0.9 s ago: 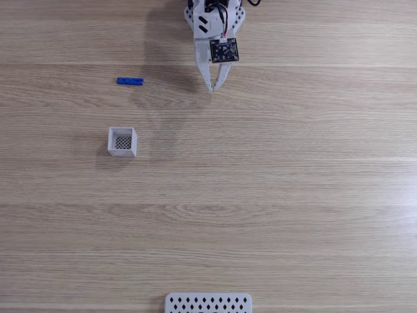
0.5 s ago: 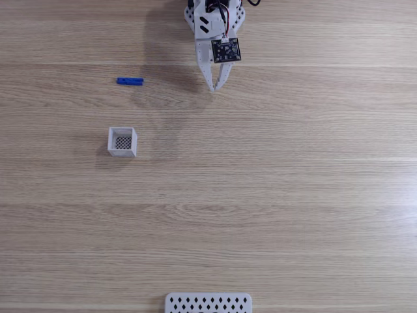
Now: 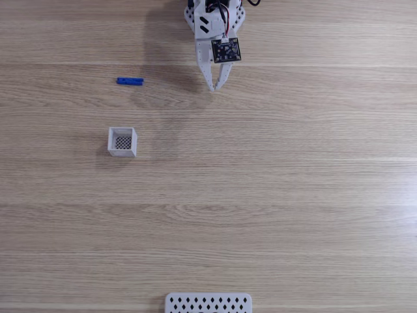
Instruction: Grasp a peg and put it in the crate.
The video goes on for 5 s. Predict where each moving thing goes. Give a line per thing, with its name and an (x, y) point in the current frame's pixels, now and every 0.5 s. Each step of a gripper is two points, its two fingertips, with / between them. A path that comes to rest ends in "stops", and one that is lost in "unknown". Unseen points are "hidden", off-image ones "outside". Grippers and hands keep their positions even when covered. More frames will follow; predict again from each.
gripper: (214, 90)/(214, 90) (214, 90)/(214, 90) (207, 82)/(207, 82) (161, 75)/(161, 75) (141, 84)/(141, 84) (128, 78)/(128, 78) (131, 77)/(130, 81) (131, 77)/(129, 85) (130, 74)/(128, 82) (134, 76)/(132, 83) (137, 74)/(136, 78)

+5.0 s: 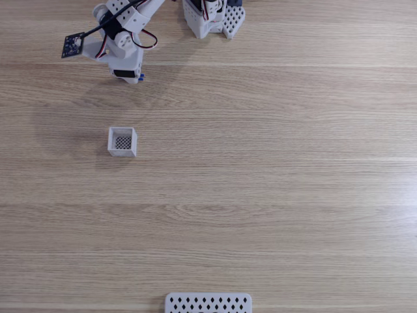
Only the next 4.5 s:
blue clothes peg: (131, 77) (113, 105) (72, 115) (98, 126) (117, 131) (120, 129) (116, 130) (116, 135) (121, 142) (121, 142)
gripper: (137, 74)/(136, 78) (117, 101)/(120, 104) (69, 117)/(73, 120) (105, 135)/(110, 138) (117, 133)/(121, 136) (122, 131)/(126, 133) (118, 133)/(122, 135) (112, 131)/(120, 135) (112, 129)/(112, 129) (131, 107)/(131, 107)

